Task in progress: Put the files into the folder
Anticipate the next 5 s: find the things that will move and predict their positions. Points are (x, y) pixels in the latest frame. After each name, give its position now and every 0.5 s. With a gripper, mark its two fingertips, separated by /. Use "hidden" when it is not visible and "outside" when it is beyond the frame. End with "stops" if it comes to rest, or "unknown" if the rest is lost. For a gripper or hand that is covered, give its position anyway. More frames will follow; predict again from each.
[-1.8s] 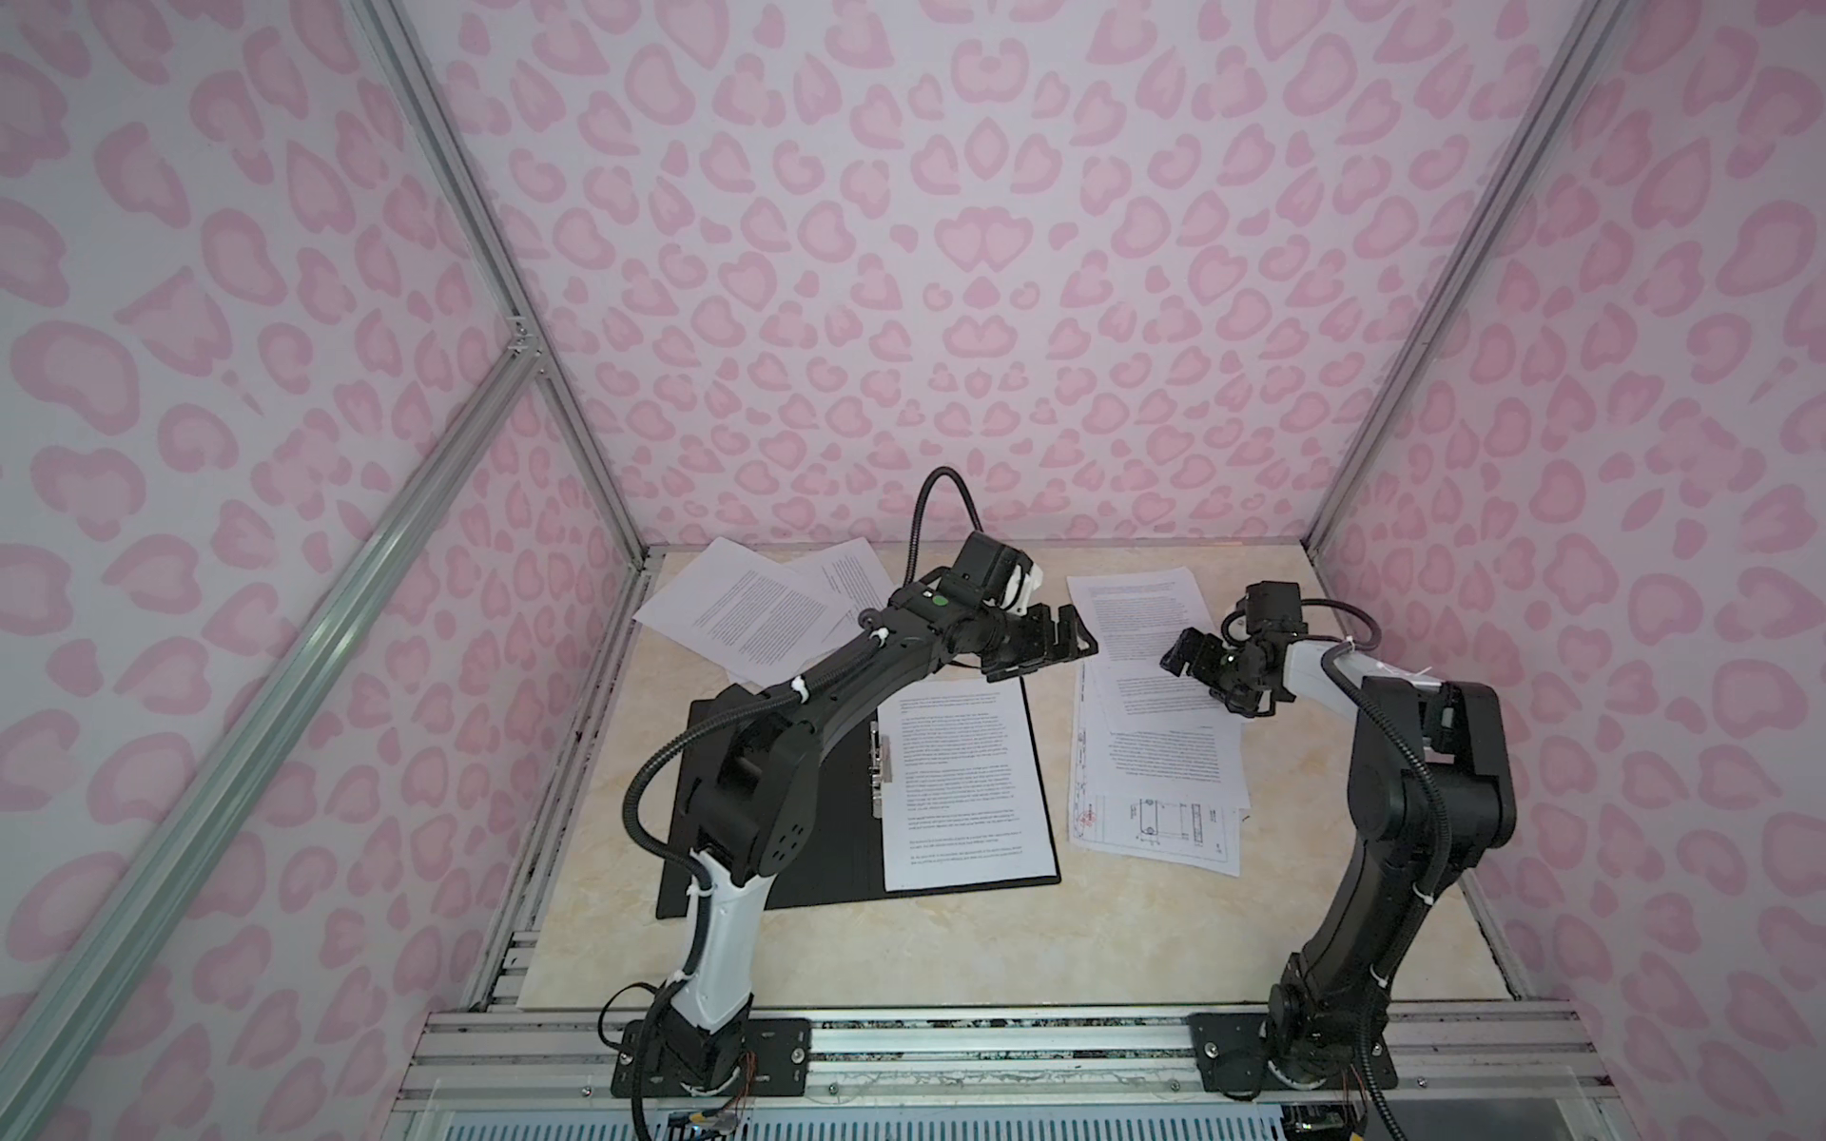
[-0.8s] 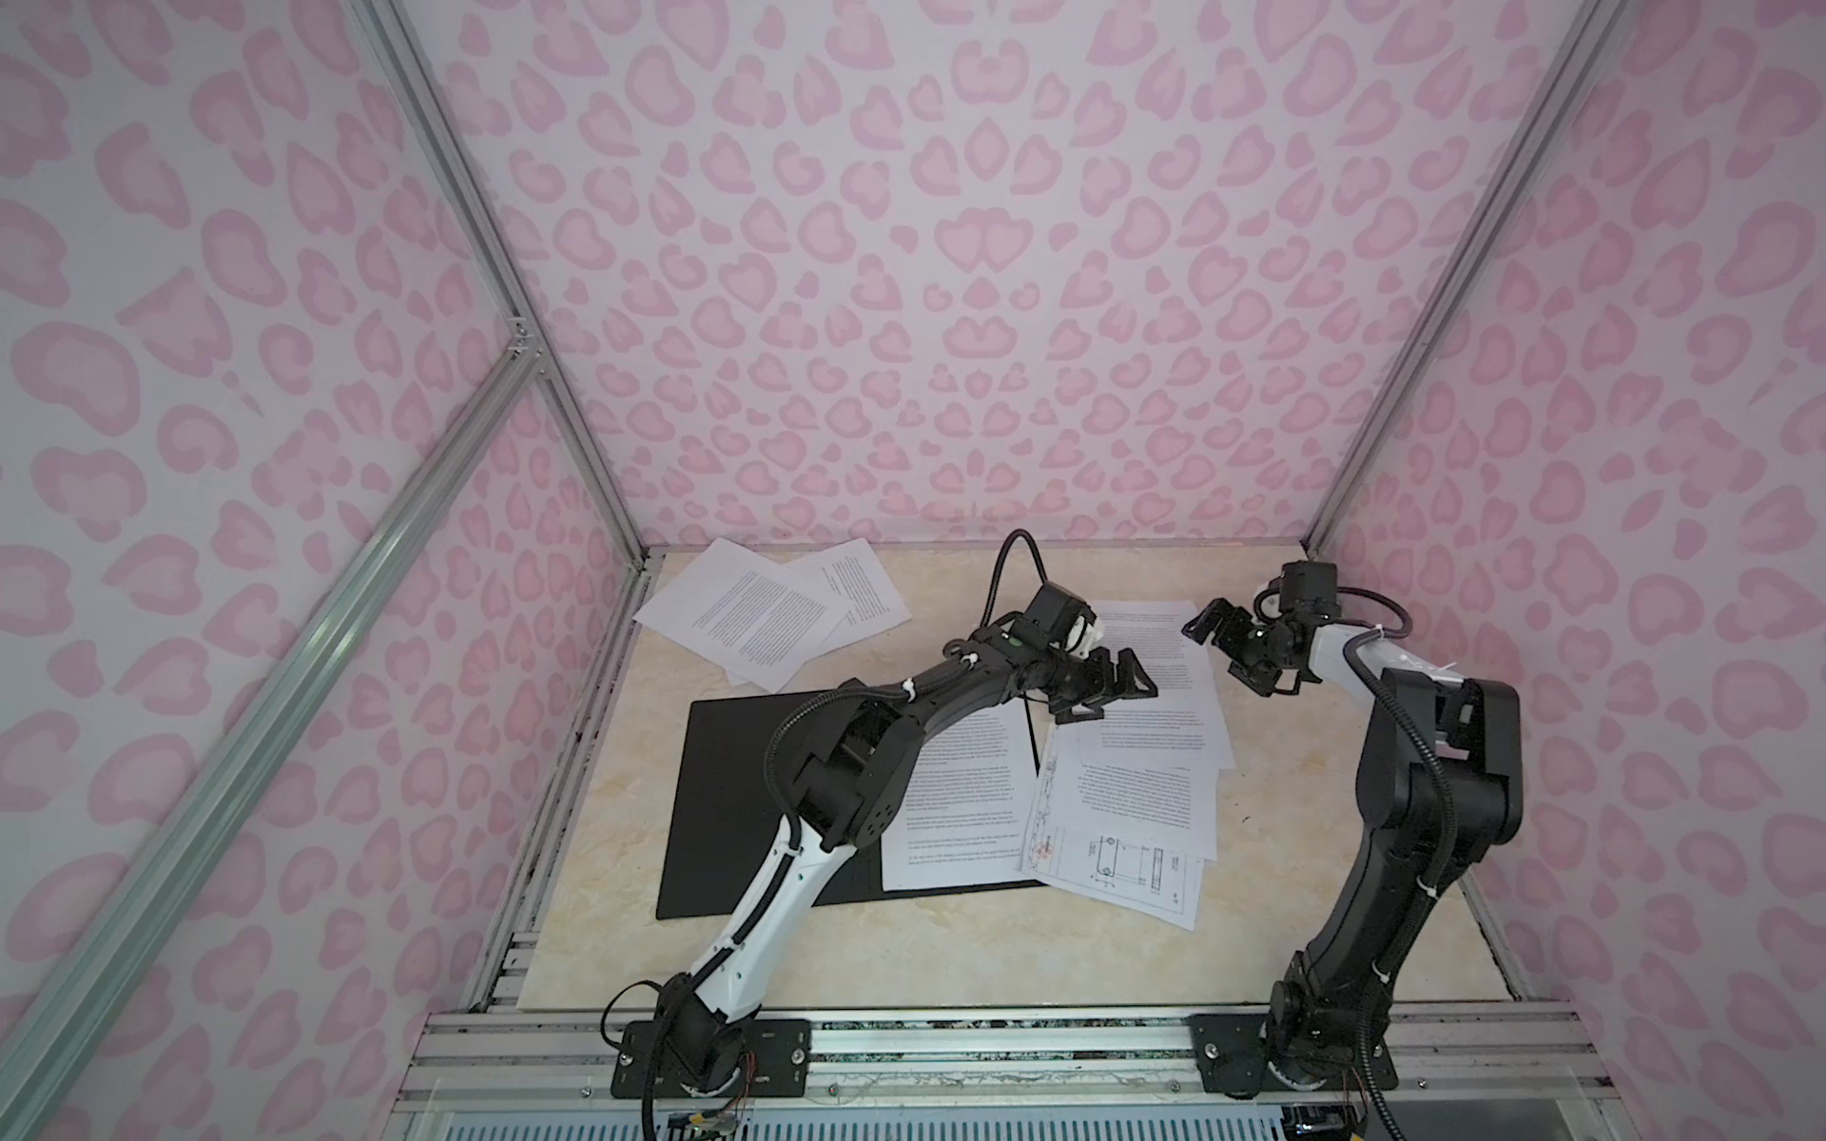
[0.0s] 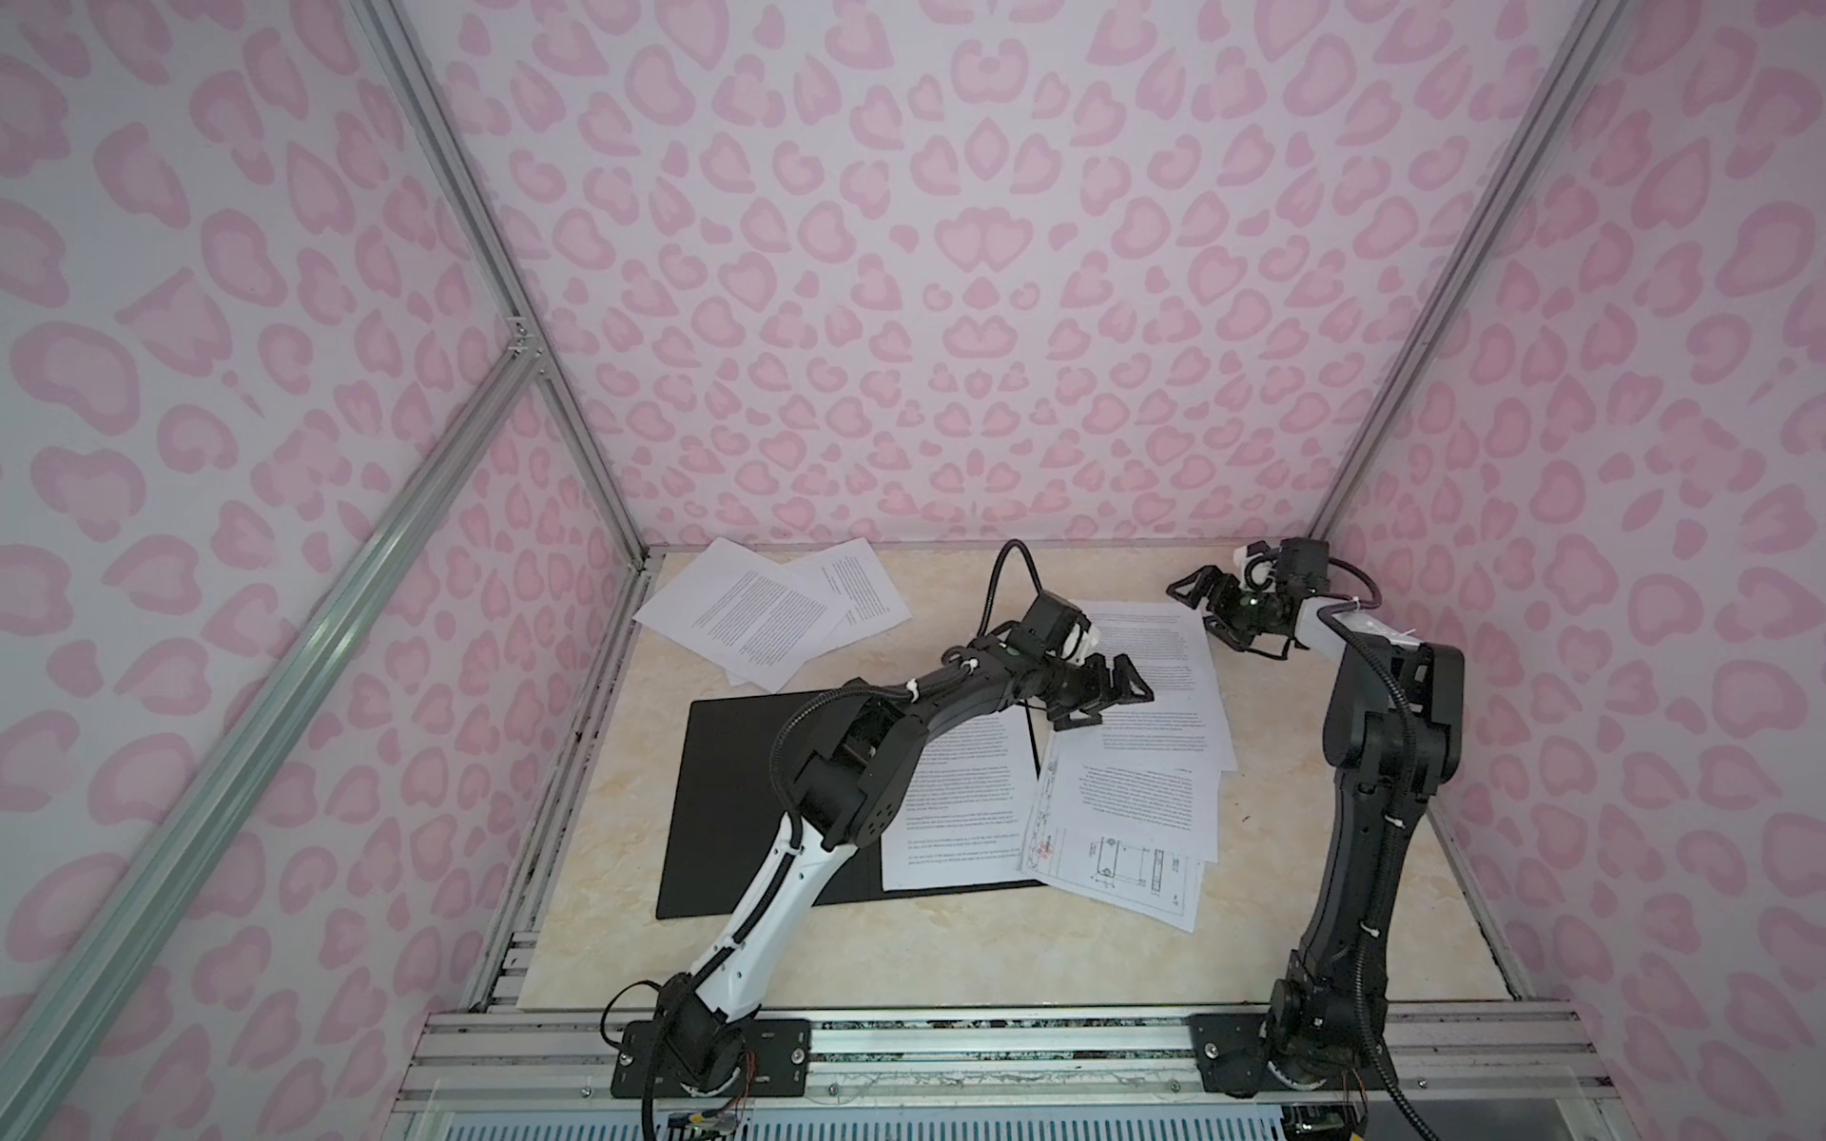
robot's right gripper: (1168, 593)/(1199, 625) (1175, 607)/(1199, 643) (1175, 637)/(1196, 673) (1183, 658)/(1207, 691) (1182, 659)/(1208, 689) (1188, 688)/(1214, 718) (1201, 686)/(1212, 703) (1201, 693)/(1214, 714) (1207, 685)/(1216, 701) (1212, 692)/(1215, 697) (1221, 678)/(1221, 679)

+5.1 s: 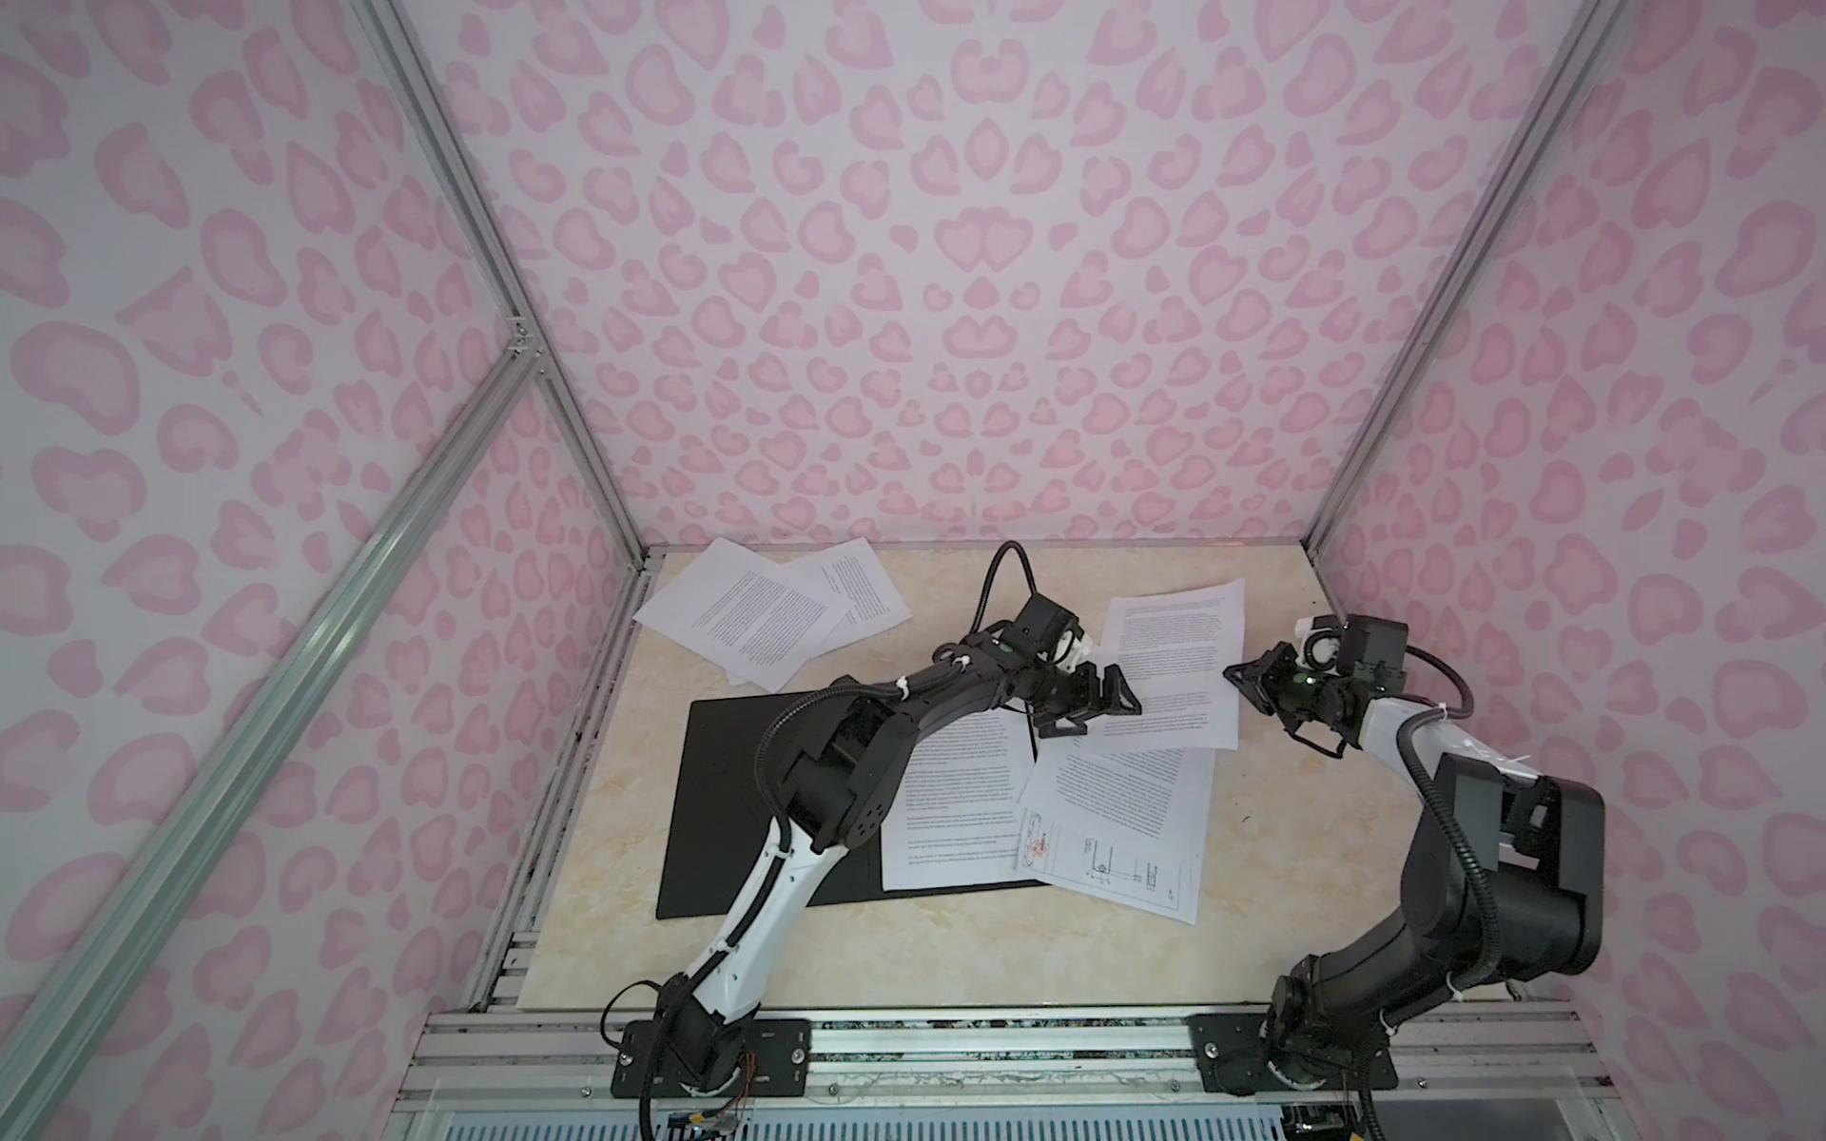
printed text sheet: (1170, 673) (1205, 681) (1244, 656) (1255, 642) (1242, 628) (1224, 608) (1100, 625) (994, 670) (970, 742) (968, 746) (967, 758)
technical drawing sheet: (1116, 804) (1116, 807) (1116, 807) (1116, 807) (1146, 791) stops
robot's left gripper: (1091, 728)/(1143, 709) (1078, 719)/(1138, 720) (1087, 772)/(1150, 778) (1094, 815)/(1158, 822) (1137, 800)/(1199, 799) (1115, 833)/(1175, 837) (918, 708)/(973, 727) (777, 779)/(833, 741) (772, 809)/(821, 764) (764, 826)/(813, 778) (764, 822)/(813, 774)
robot's right gripper: (1227, 670)/(1228, 671) (1254, 630)/(1255, 632) (1271, 612)/(1273, 614) (1281, 594)/(1283, 595) (1271, 584)/(1273, 585) (1217, 580)/(1218, 581) (1093, 569)/(1095, 569) (1008, 624)/(1009, 624) (1025, 725)/(1026, 726) (1022, 729)/(1023, 730) (1026, 749)/(1028, 749)

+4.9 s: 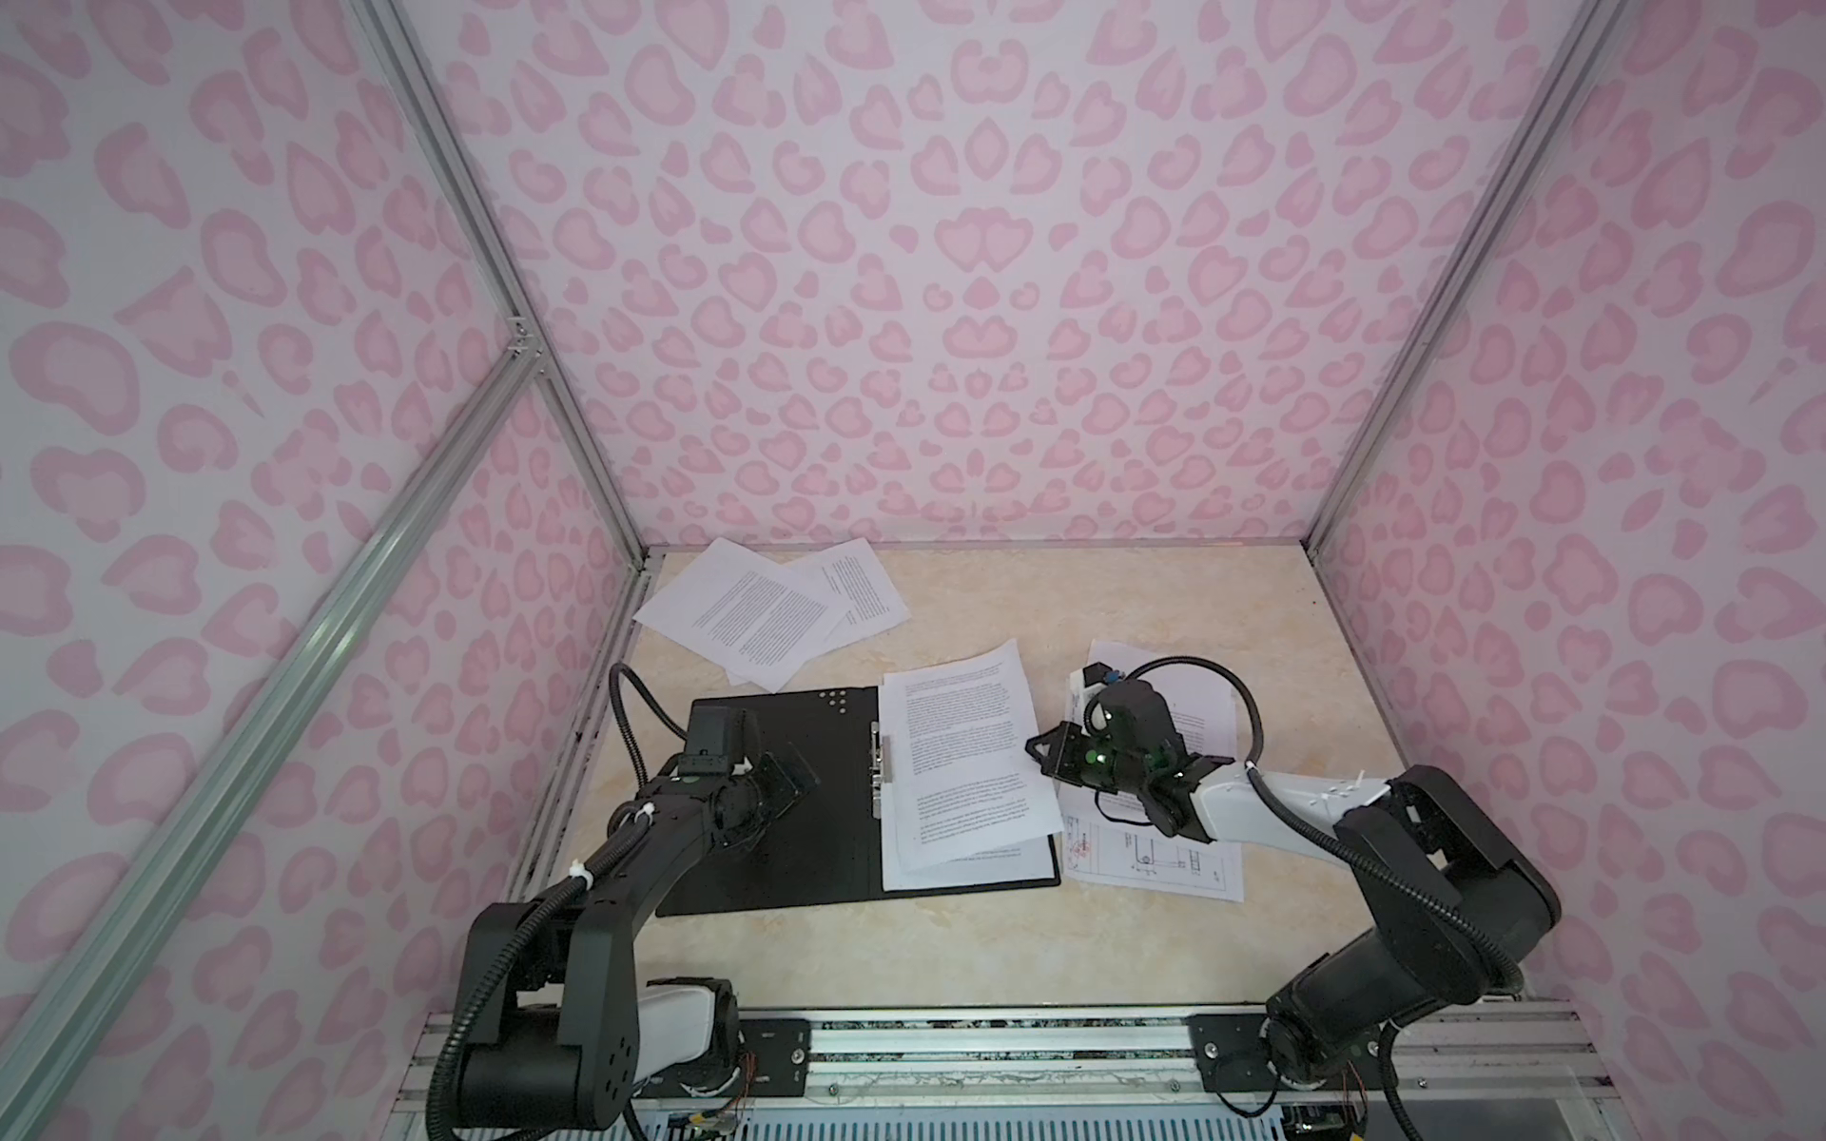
robot's left gripper: (764, 823)/(813, 774) (764, 819)/(812, 771) (764, 819)/(811, 769) (764, 818)/(810, 768) (764, 818)/(810, 767) (763, 822)/(810, 771) (849, 738)/(908, 709) (1069, 737)/(1134, 733) (1093, 769)/(1154, 763) stops
robot's right gripper: (1027, 744)/(1029, 745) (1026, 762)/(1028, 763) (1025, 772)/(1027, 773) (1025, 782)/(1027, 783) (1016, 782)/(1020, 783) (1008, 760)/(1052, 775) (1171, 688)/(1224, 726) (1229, 667)/(1270, 712) (1213, 636)/(1244, 673) (1210, 636)/(1236, 676) (1204, 637)/(1228, 679)

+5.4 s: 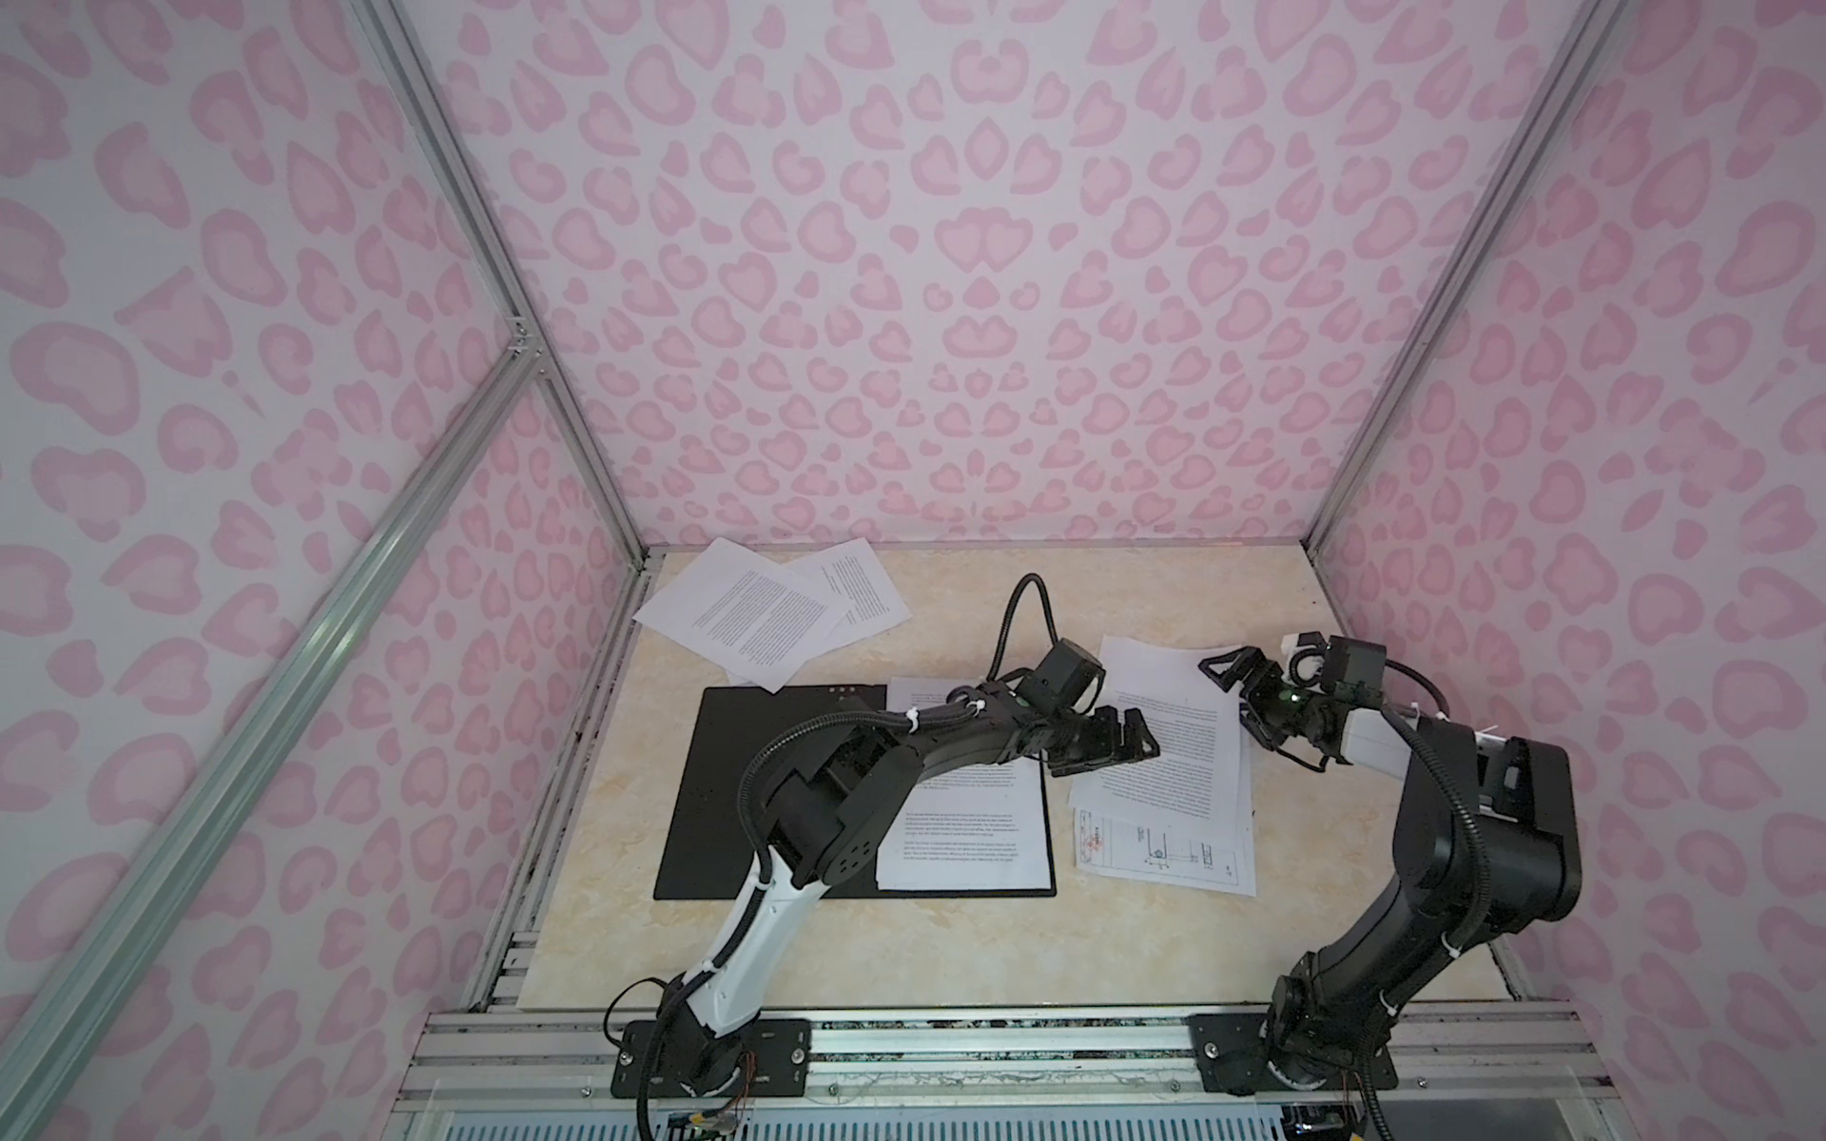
printed text sheet: (1158, 730) (1164, 732) (1167, 733) (1165, 732) (1152, 727) (1090, 710) (1029, 694) (993, 708) (978, 742) (969, 761) (965, 770)
robot's left gripper: (1098, 770)/(1155, 759) (1097, 771)/(1154, 758) (1098, 770)/(1154, 757) (1100, 768)/(1155, 753) (1106, 752)/(1165, 742) (1070, 729)/(1131, 721) (836, 762)/(894, 737) (791, 820)/(840, 775) stops
robot's right gripper: (1202, 664)/(1230, 706) (1202, 700)/(1230, 736) (1205, 726)/(1216, 740) (1210, 736)/(1215, 742) (1213, 734)/(1214, 735) (1199, 675)/(1200, 676) (1045, 648)/(1046, 648) (1017, 677)/(1018, 677) (1025, 742)/(1026, 743) (1014, 752)/(1015, 753) (1009, 764)/(1010, 765)

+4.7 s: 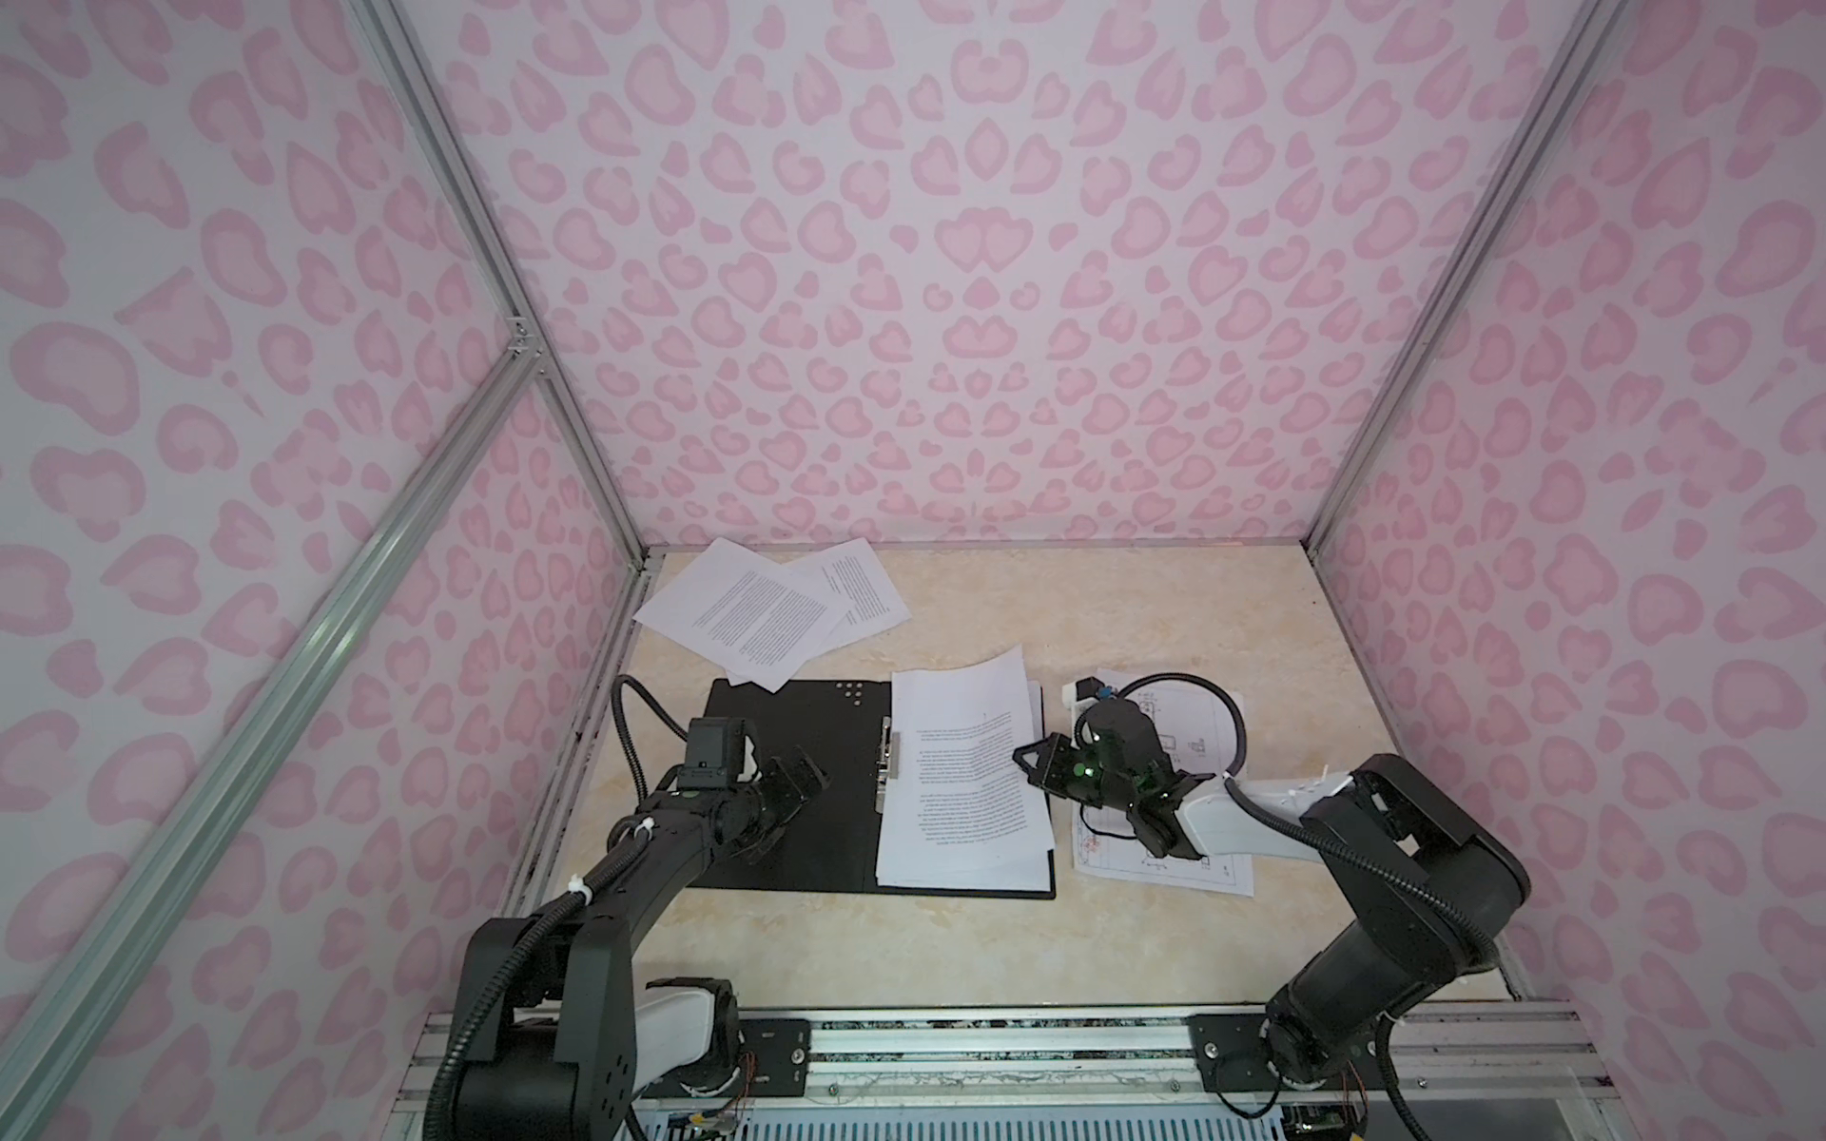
robot's left gripper: (784, 830)/(830, 781) (785, 828)/(830, 780) (785, 827)/(830, 778) (785, 827)/(829, 778) (785, 825)/(829, 775) (861, 762)/(918, 734) (1080, 777)/(1146, 773) (1096, 824)/(1160, 819) stops
robot's right gripper: (1014, 754)/(1015, 754) (1007, 765)/(1007, 765) (1012, 765)/(1013, 766) (1007, 772)/(1013, 775) (1012, 743)/(1062, 772) (1187, 700)/(1240, 743) (1219, 695)/(1263, 740) (1203, 689)/(1246, 730) (1194, 679)/(1236, 716) (1187, 695)/(1228, 734) (1193, 724)/(1227, 771)

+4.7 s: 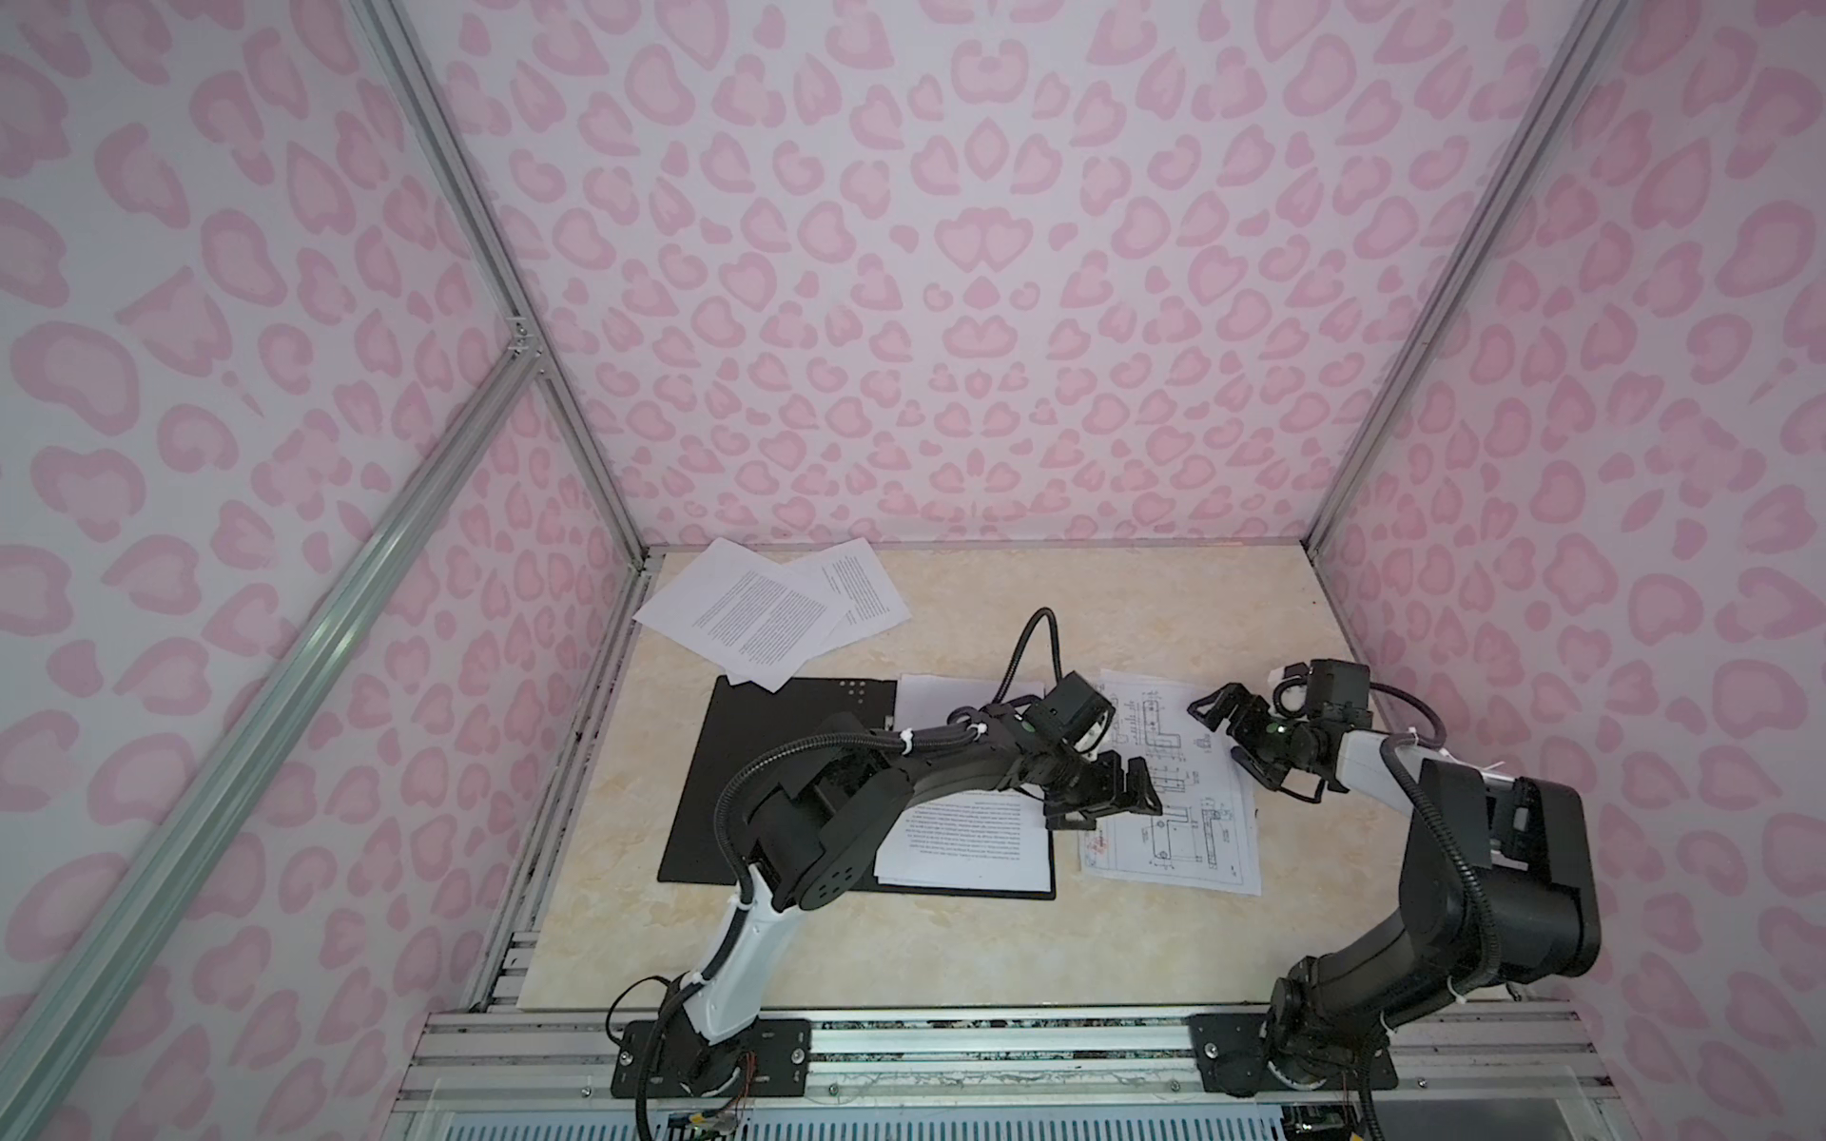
technical drawing sheet: (1167, 779) (1166, 778) (1165, 777) (1164, 776) (1174, 746) (1114, 702) (1008, 711) (976, 764) (968, 776) stops
robot's left gripper: (1094, 829)/(1157, 816) (1094, 830)/(1156, 815) (1095, 830)/(1156, 814) (1097, 826)/(1158, 811) (1160, 740)/(1223, 735) (961, 733)/(1021, 738) (820, 789)/(890, 780) (813, 791)/(883, 778) (817, 800)/(886, 785) stops
robot's right gripper: (1191, 708)/(1230, 751) (1193, 737)/(1224, 787) (1210, 749)/(1231, 775) (1219, 761)/(1220, 762) (1239, 706)/(1240, 706) (1107, 664)/(1108, 664) (1036, 660)/(1037, 661) (1039, 743)/(1041, 744) (1028, 747)/(1028, 747) stops

